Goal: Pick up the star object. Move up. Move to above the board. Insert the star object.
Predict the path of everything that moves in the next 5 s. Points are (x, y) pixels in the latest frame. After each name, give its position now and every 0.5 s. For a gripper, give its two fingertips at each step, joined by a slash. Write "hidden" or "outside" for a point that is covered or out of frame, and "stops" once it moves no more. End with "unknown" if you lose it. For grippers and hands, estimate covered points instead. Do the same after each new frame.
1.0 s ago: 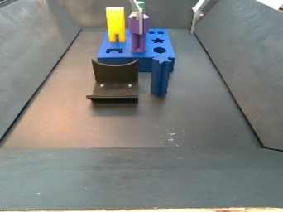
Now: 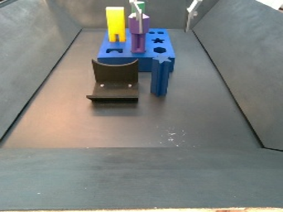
dark blue star peg: (161, 76) (161, 76) (161, 76) (161, 76) (161, 75) (162, 76) (161, 74) (159, 60) (157, 36) (154, 9) hidden
gripper: (144, 35)/(182, 34) (143, 56)/(178, 55) (143, 71)/(175, 70) (145, 74)/(177, 72) (153, 78)/(168, 77) (154, 78)/(168, 78) (151, 78)/(166, 78) (152, 61)/(168, 61) (147, 37)/(165, 38) (142, 5)/(163, 5) outside

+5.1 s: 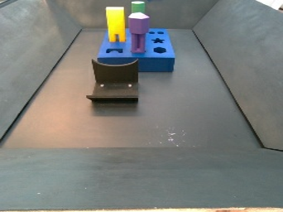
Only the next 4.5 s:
dark blue star peg: hidden hidden hidden hidden hidden hidden (159, 6) (161, 18) (161, 22) (161, 25)
gripper: outside outside outside outside outside outside (152, 6)/(164, 7) (154, 22)/(165, 23) (152, 26)/(163, 27) (153, 26)/(163, 27)

